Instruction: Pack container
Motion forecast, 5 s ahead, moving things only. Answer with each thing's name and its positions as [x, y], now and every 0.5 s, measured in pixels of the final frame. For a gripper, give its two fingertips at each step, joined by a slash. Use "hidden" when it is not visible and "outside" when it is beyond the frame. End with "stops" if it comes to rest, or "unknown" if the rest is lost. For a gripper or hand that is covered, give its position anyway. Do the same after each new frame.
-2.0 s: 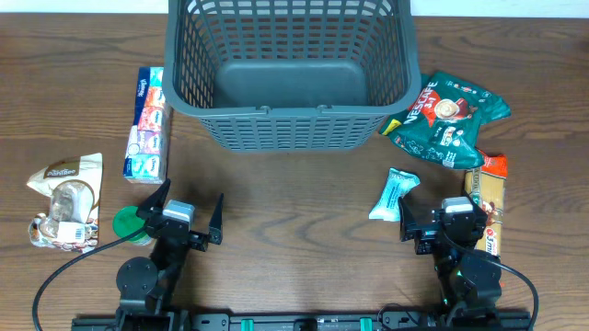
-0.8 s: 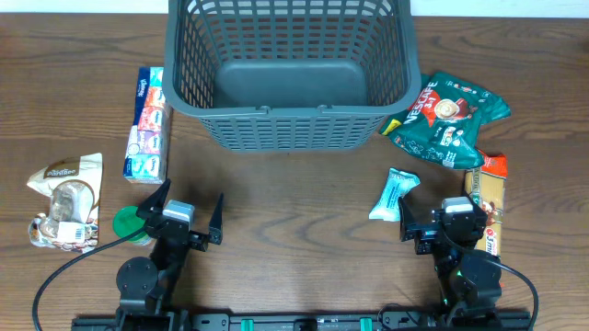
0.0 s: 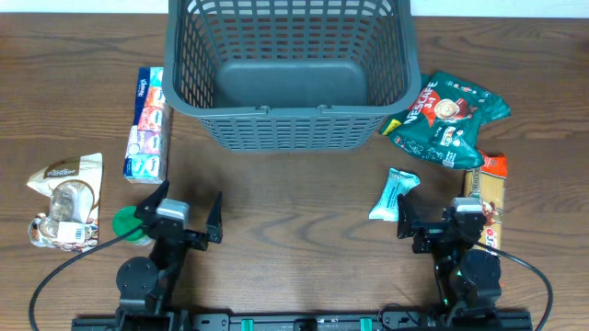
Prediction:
green Nescafe coffee bag: [445, 120] [445, 120] [445, 120] [445, 120] [441, 121] [437, 122] [433, 123] [467, 83] [502, 43] [382, 36] [322, 71]
robot's left gripper: [170, 183]/[218, 193] [147, 189]/[197, 187] [136, 179]/[188, 171] [136, 180]/[188, 172] [136, 180]/[188, 172] [136, 180]/[188, 172] [136, 179]/[188, 172] [136, 180]/[188, 172] [136, 180]/[188, 173] [136, 183]/[188, 175] [137, 186]/[189, 179]
robot's right gripper: [408, 197]/[455, 196] [428, 184]/[477, 192] [479, 95]/[531, 113] [491, 89]/[529, 107] [447, 104]/[479, 118] [436, 114]/[464, 128] [445, 123]/[446, 124] [479, 104]/[482, 106] [561, 4]/[567, 5] outside [323, 74]/[326, 73]

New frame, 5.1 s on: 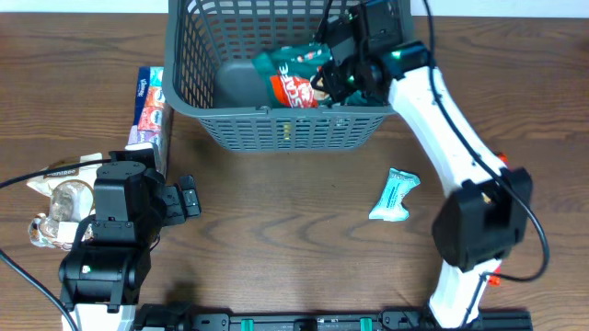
small light teal packet: [394, 195] [394, 195] [394, 195] [394, 195] [394, 195] [394, 195] [395, 194] [372, 143] [343, 80] [314, 16] [289, 35]
robot's right gripper: [323, 82]/[326, 80] [309, 63]/[349, 43] [483, 45]/[543, 72] [468, 139]/[515, 177] [394, 177]/[432, 203] [382, 184]/[418, 207] [398, 194]/[398, 195] [440, 163]/[440, 163] [471, 41]/[471, 41] [338, 17]/[338, 17] [262, 73]/[262, 73]

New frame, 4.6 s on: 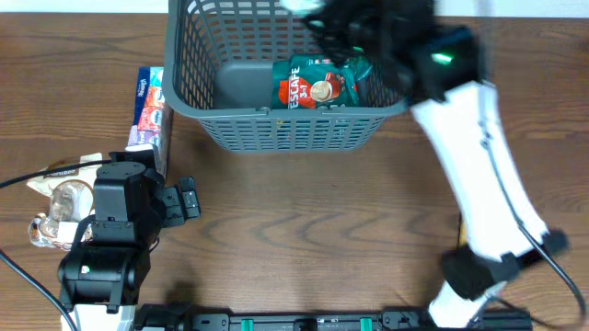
small light teal packet: [308, 4] [284, 43] [259, 83] [249, 98] stops
orange spaghetti packet: [481, 216] [481, 216] [481, 216] [481, 216] [481, 216] [481, 216] [479, 216] [476, 213] [470, 170] [463, 47] [352, 26]
robot's right gripper: [309, 16]/[309, 16] [263, 82]/[263, 81] [258, 106]/[284, 73] [458, 40]/[524, 43] [515, 125]/[571, 154] [489, 193]/[539, 216] [462, 208]/[504, 225] [468, 211]/[488, 219] [460, 191]/[460, 191] [489, 15]/[490, 15] outside

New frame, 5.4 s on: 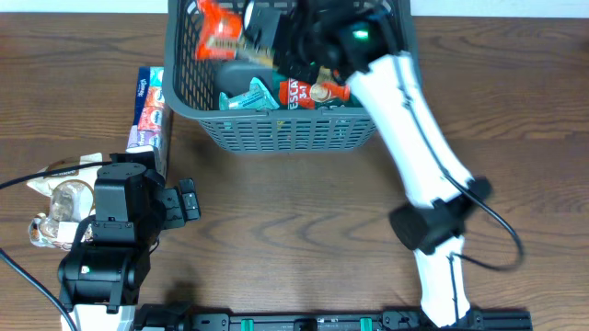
orange spaghetti packet: [274, 59] [279, 93] [278, 98] stops
multicolour tissue multipack: [148, 125] [148, 125] [148, 125] [148, 125] [148, 125] [148, 125] [142, 116] [103, 66] [148, 25] [287, 27] [286, 62]
robot's left gripper: [137, 190]/[189, 183] [137, 190]/[189, 183] [85, 170]/[146, 154] [69, 113]/[124, 100] [102, 120]/[148, 117] [132, 140]/[172, 138] [150, 138]/[157, 137] [75, 91]/[88, 87] outside [274, 30]/[280, 41] [263, 43]/[288, 81]
robot's right gripper: [280, 59]/[281, 58] [275, 104]/[285, 62] [381, 4]/outside [520, 22]/outside [518, 23]/[586, 23] [518, 23]/[586, 23] [518, 23]/[586, 23] [516, 27]/[584, 27] [515, 31]/[582, 31] stops

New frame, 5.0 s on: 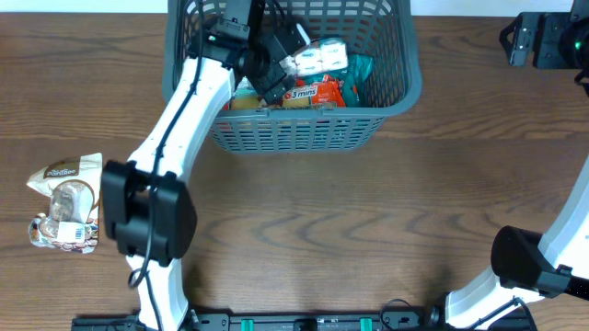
robot's left gripper: [263, 40]/[288, 78] [101, 27]/[172, 53] [69, 193]/[131, 164] [109, 244]/[157, 215] [113, 248]/[155, 218] [115, 227]/[155, 199] [121, 226]/[160, 200] [131, 240]/[169, 214] [138, 231]/[162, 215] [121, 209]/[147, 191] [85, 53]/[126, 43]

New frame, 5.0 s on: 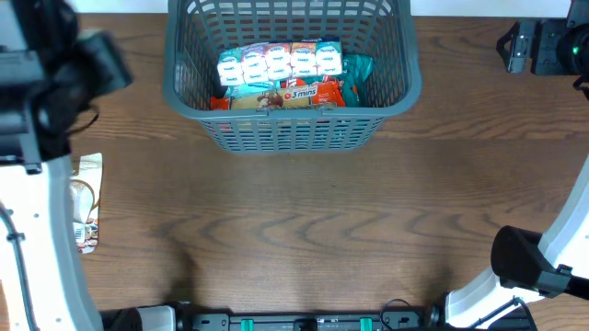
beige and brown food pouch: [66, 203] [66, 203] [66, 203] [66, 203] [66, 203] [66, 203] [66, 203] [68, 203] [81, 192] [92, 120] [95, 53]
robot's left gripper: [85, 53]/[126, 43] [229, 5]/[255, 29] [228, 44]/[260, 77] [33, 22]/[118, 36] outside/[45, 129] [28, 205]/[77, 197] [38, 202]/[83, 201] [54, 207]/[93, 206] [82, 201]/[86, 201] [73, 138]/[79, 137] [183, 19]/[191, 22]
robot's right gripper: [510, 44]/[576, 43] [505, 49]/[570, 49] [504, 52]/[568, 52] [504, 52]/[568, 52] [505, 48]/[569, 48] [510, 34]/[575, 33] [511, 30]/[576, 32] [511, 28]/[575, 33] [511, 27]/[575, 33] [508, 36]/[572, 39] [506, 42]/[571, 43]

